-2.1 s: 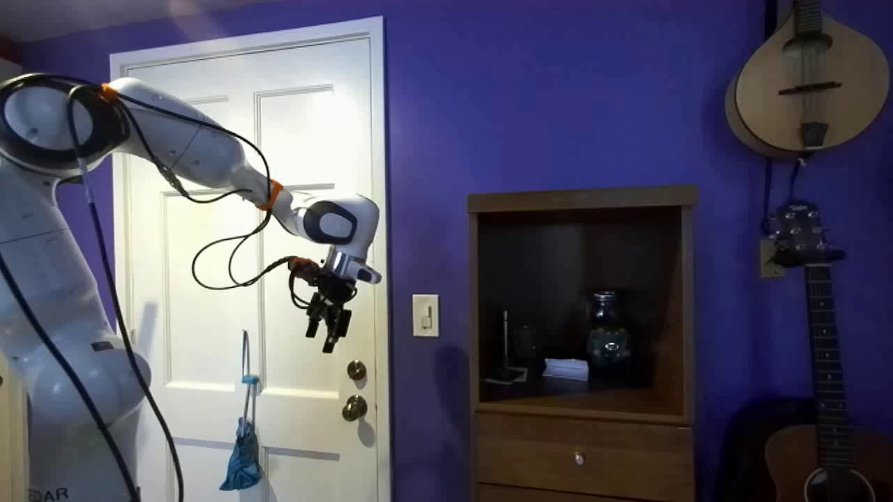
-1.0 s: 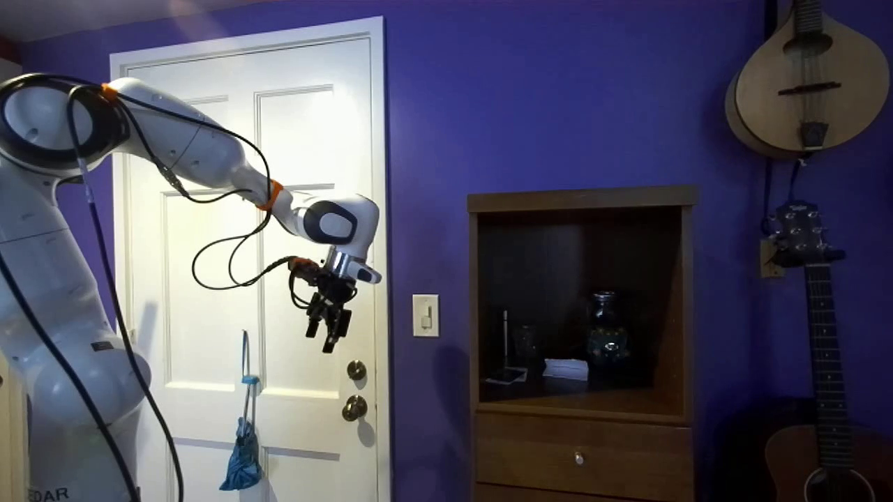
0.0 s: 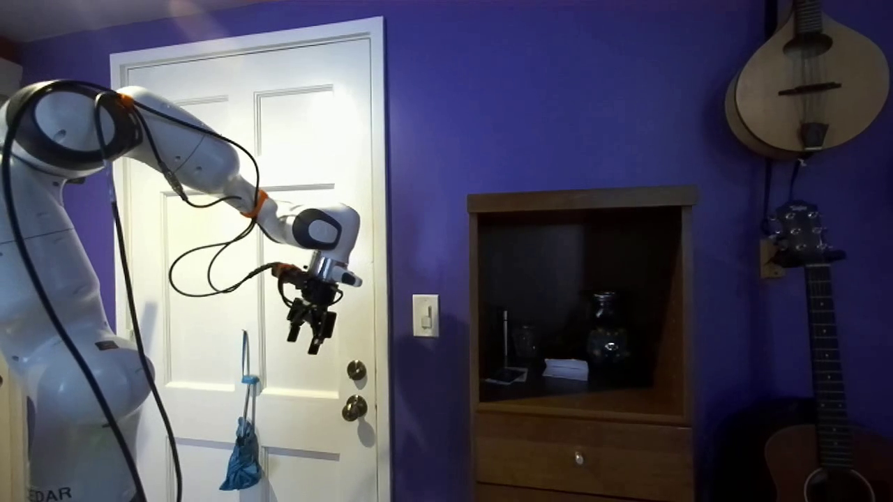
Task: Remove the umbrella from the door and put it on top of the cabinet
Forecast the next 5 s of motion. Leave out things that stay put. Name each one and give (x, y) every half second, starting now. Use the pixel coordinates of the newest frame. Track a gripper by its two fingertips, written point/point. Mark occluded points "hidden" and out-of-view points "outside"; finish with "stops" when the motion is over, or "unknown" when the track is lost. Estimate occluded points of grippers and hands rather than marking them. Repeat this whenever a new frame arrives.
gripper: (314, 354)/(295, 343) (288, 384)/(262, 375) (284, 402)/(255, 395) (284, 401)/(254, 394) (272, 397)/(241, 395) (257, 398)/(226, 397) (250, 403)/(219, 402) (250, 403)/(219, 402) (250, 412)/(221, 409) (250, 408)/(221, 405) (254, 404)/(226, 402)

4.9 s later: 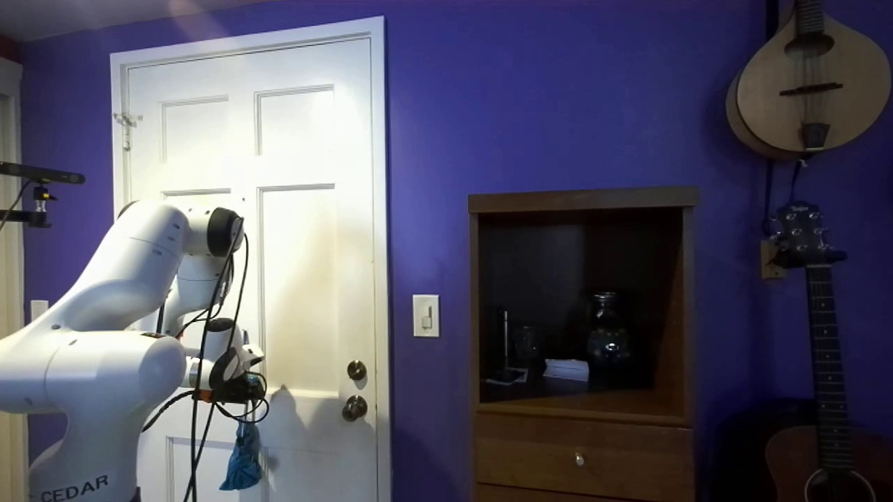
blue folding umbrella: (243, 443) (243, 443) (244, 443) (249, 440) (254, 434) (258, 429) (261, 425) (264, 421) stops
gripper: (253, 405)/(225, 403) (256, 401)/(234, 399) (253, 399)/(246, 398) (255, 397)/(251, 396) (256, 392)/(252, 392) (262, 381)/(258, 381) (266, 374)/(262, 374) (265, 374)/(262, 374) (266, 375)/(262, 375) (260, 371)/(256, 371) (256, 371)/(251, 371)

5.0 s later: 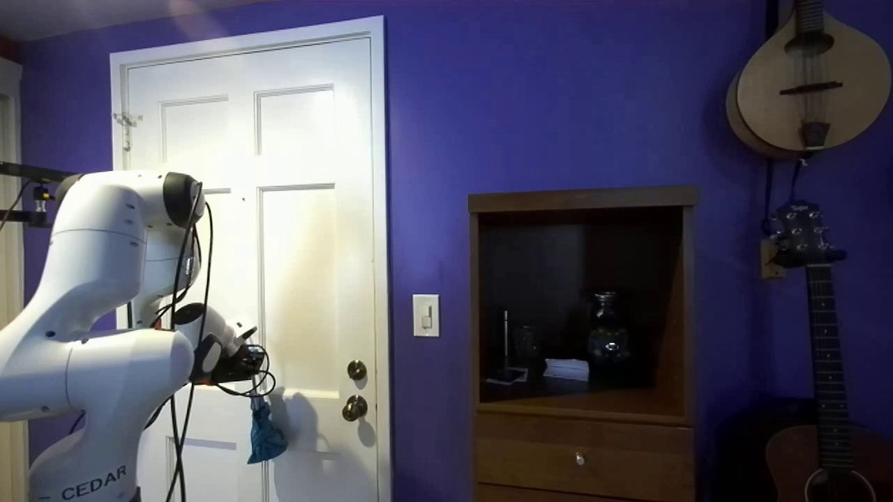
blue folding umbrella: (264, 416) (268, 406) (272, 396) (268, 391) (266, 385) (270, 373) (262, 384) (259, 399) (276, 412) (285, 405) (294, 387)
gripper: (256, 371)/(251, 371) (254, 365)/(250, 365) (257, 357)/(253, 358) (254, 354)/(250, 355) (252, 345)/(248, 346) (259, 332)/(255, 333) (245, 332)/(241, 333) (246, 352)/(242, 353) (275, 362)/(271, 363) (286, 348)/(283, 349) (291, 334)/(288, 334)

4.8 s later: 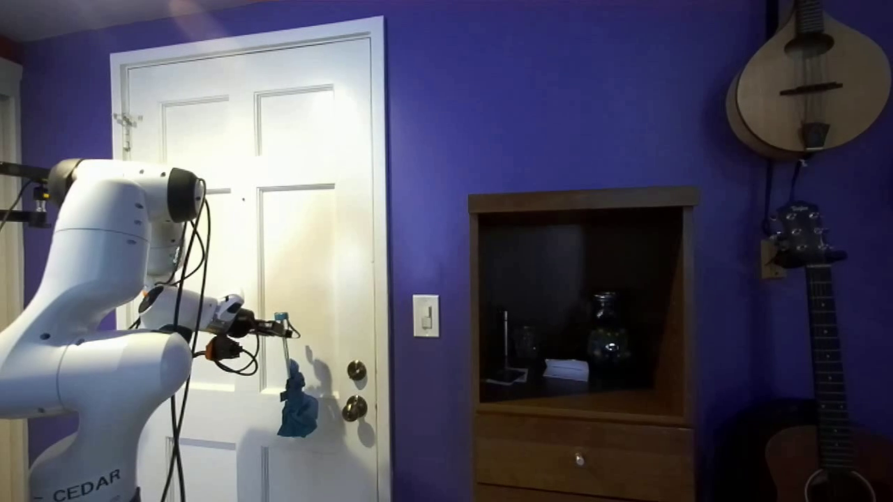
blue folding umbrella: (293, 388) (300, 383) (368, 335) (407, 297) (421, 278) (430, 259) (435, 217) (435, 184) (440, 152) (471, 137) (496, 149)
gripper: (290, 334)/(287, 334) (294, 333)/(292, 333) (355, 285)/(353, 285) (391, 247)/(390, 247) (406, 217)/(405, 218) (411, 207)/(409, 207) (410, 167)/(409, 167) (403, 133)/(401, 134) (399, 105)/(397, 106) (426, 78)/(425, 79) (456, 100)/(455, 102)

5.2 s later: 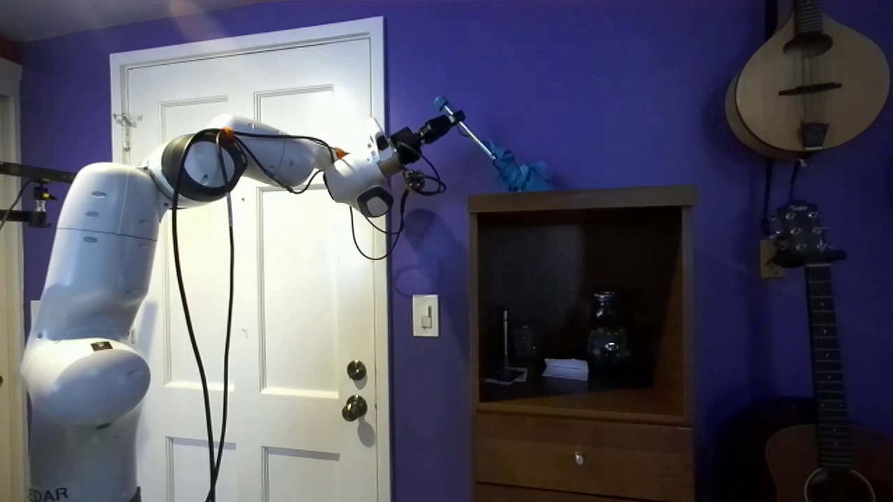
blue folding umbrella: (502, 158) (513, 160) (513, 166) (512, 173) (511, 178) (506, 180) (502, 183) (498, 185) stops
gripper: (461, 112)/(460, 114) (468, 118)/(467, 120) (478, 123)/(477, 130) (483, 143)/(488, 149) (471, 172)/(484, 173) (456, 193)/(475, 189) (447, 207)/(469, 200) (448, 202)/(468, 193) (461, 191)/(472, 182) (467, 194)/(475, 183) (456, 189)/(462, 179)

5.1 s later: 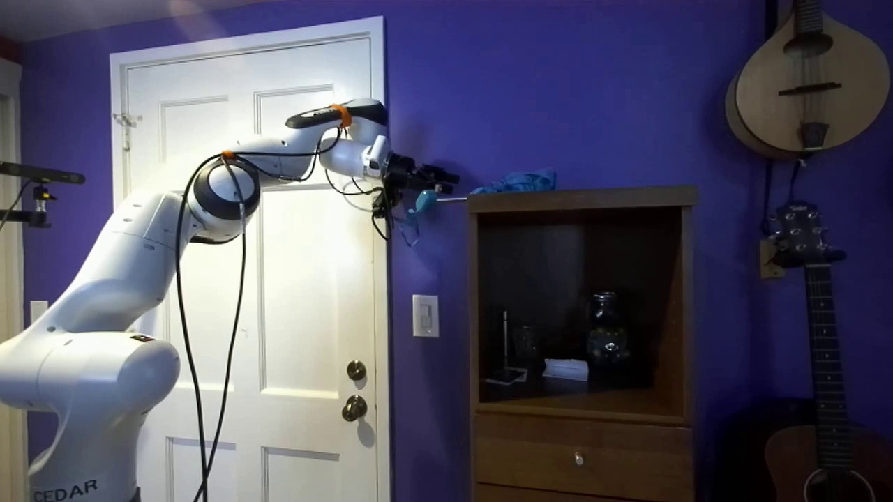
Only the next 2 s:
gripper: (453, 188)/(459, 179) (440, 163)/(444, 165) (423, 153)/(427, 162) (402, 140)/(407, 152) (392, 135)/(401, 148)

